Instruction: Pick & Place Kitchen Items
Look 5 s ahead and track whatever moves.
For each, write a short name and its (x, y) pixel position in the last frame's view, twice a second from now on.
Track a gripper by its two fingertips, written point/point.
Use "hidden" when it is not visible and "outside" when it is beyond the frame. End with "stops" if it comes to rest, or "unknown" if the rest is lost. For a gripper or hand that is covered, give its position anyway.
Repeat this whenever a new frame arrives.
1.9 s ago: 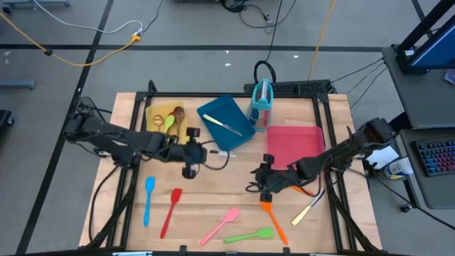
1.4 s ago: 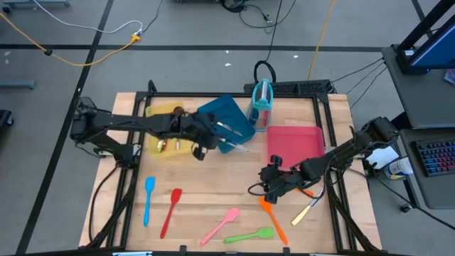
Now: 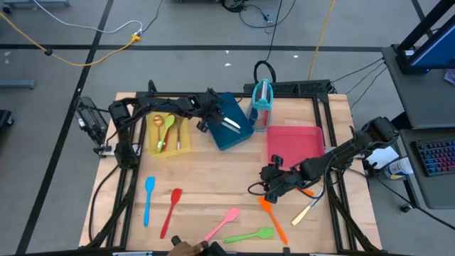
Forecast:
cream-handled knife: (309, 207) (309, 207) (309, 207) (309, 207) (309, 207) (309, 207) (300, 203) (286, 196) (272, 182) (258, 159) (250, 143)
robot's left gripper: (220, 115)/(219, 117) (220, 114)/(218, 118) (225, 105)/(224, 109) (229, 105)/(228, 110) (230, 109)/(230, 114) (230, 109)/(230, 113) (233, 113)/(233, 118) (236, 118)/(237, 122) (226, 120)/(227, 124) (208, 120)/(209, 125) (197, 150)/(196, 155)
robot's right gripper: (257, 182)/(259, 174) (257, 182)/(259, 174) (269, 197)/(267, 188) (294, 205)/(288, 197) (305, 216)/(299, 208) (305, 218)/(298, 212) (297, 219)/(295, 217) (277, 215)/(275, 212) (256, 181)/(257, 178) (246, 154)/(247, 151) (241, 135)/(242, 132)

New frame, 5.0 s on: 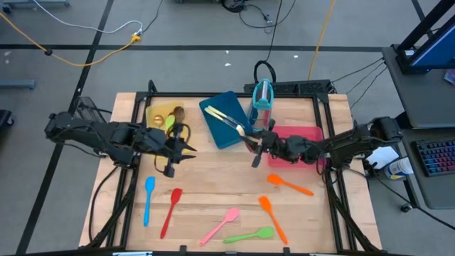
cream-handled knife: (227, 117) (227, 117) (227, 117) (228, 118) (229, 120) (230, 122) (230, 125) (232, 129) stops
cream-handled knife: (223, 119) (223, 119) (223, 119) (224, 121) (226, 123) (227, 124) (227, 126) (227, 133) stops
cream-handled knife: (250, 143) (233, 122) (230, 109) (231, 113) (231, 117) (232, 121) (233, 122) (232, 128) stops
dark teal tray: (226, 120) (226, 120) (226, 120) (227, 121) (229, 123) (230, 124) (230, 126) (231, 131) stops
robot's right gripper: (241, 135)/(242, 132) (226, 115)/(228, 112) (223, 101)/(225, 99) (224, 104)/(226, 102) (227, 107)/(229, 105) (224, 117)/(226, 115) (227, 118)/(228, 116) (226, 126)/(227, 124) (222, 127)/(226, 121) (220, 138)/(222, 130) (240, 161)/(241, 152)

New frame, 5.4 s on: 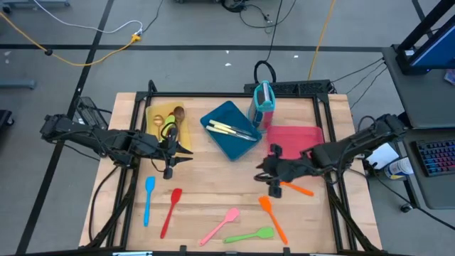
orange silicone spoon: (290, 185) (290, 185) (290, 185) (290, 185) (290, 185) (288, 185) (282, 187) (279, 183) (279, 173) (286, 151) (290, 144)
robot's left gripper: (193, 153)/(193, 158) (193, 149)/(193, 154) (194, 146)/(195, 150) (194, 145)/(195, 150) (202, 151)/(202, 156) (224, 166)/(224, 171) (233, 172)/(232, 177) (233, 168)/(233, 173) stops
robot's right gripper: (256, 177)/(256, 168) (280, 186)/(279, 178) (301, 193)/(302, 186) (308, 194)/(310, 188) (307, 192)/(308, 186) (307, 190)/(307, 188) (300, 196)/(300, 195) (293, 192)/(294, 190) (296, 177)/(296, 175) (305, 153)/(306, 151) (310, 147)/(311, 145)

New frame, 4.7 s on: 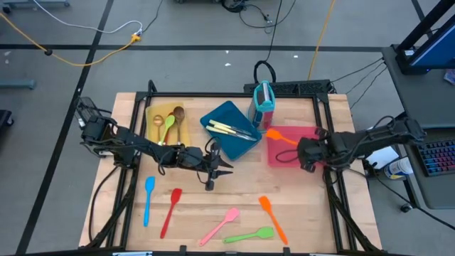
orange silicone spoon: (289, 142) (291, 146) (290, 148) (283, 149) stops
robot's right gripper: (307, 148)/(308, 146) (310, 153)/(311, 151) (307, 154)/(308, 152) (299, 155)/(301, 151) (301, 155)/(304, 149) (290, 157)/(293, 151) (274, 187)/(276, 182) (266, 204)/(269, 200) (264, 205)/(268, 201) (263, 204)/(267, 200) (260, 202)/(265, 196)

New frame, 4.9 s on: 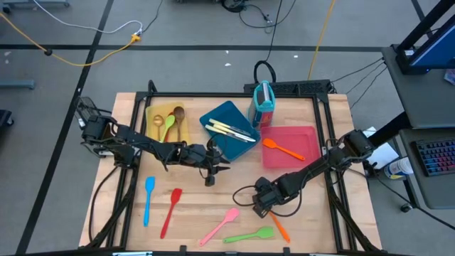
orange silicone spatula: (274, 218) (274, 218) (275, 218) (275, 216) (274, 210) (277, 193) (288, 168) (292, 150) (293, 150) (294, 154) (295, 155)
robot's left gripper: (230, 163)/(230, 168) (229, 164)/(229, 168) (229, 164)/(229, 168) (229, 164)/(229, 168) (229, 164)/(229, 168) (229, 164)/(229, 168) (229, 163)/(229, 168) (229, 161)/(229, 165) (226, 165)/(226, 169) (214, 164)/(214, 168) (198, 174)/(199, 177)
robot's right gripper: (261, 202)/(265, 197) (257, 205)/(264, 196) (264, 203)/(268, 196) (262, 202)/(263, 200) (259, 195)/(259, 195) (263, 180)/(263, 180) (274, 156)/(274, 156) (277, 131)/(277, 131) (280, 141)/(280, 140) (272, 139)/(274, 134) (251, 142)/(252, 136)

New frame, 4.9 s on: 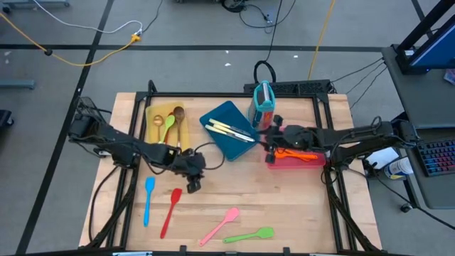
red silicone spatula: (171, 213) (171, 213) (171, 213) (171, 213) (182, 203) (196, 191) (210, 178) (214, 172) (219, 165) (224, 161) (243, 157)
robot's left gripper: (203, 172)/(204, 176) (181, 178)/(184, 185) (173, 187)/(179, 194) (172, 189)/(178, 195) (173, 194)/(176, 196) (183, 192)/(183, 192) (216, 170)/(216, 171) (225, 155)/(225, 157) (225, 154)/(225, 155) (224, 155)/(225, 157) (223, 152)/(225, 160)
robot's right gripper: (253, 138)/(255, 132) (249, 150)/(249, 141) (248, 153)/(249, 143) (248, 161)/(248, 150) (248, 161)/(248, 151) (248, 162)/(248, 151) (237, 169)/(236, 159) (222, 168)/(221, 159) (219, 160)/(219, 158) (219, 161)/(219, 161) (235, 157)/(235, 156)

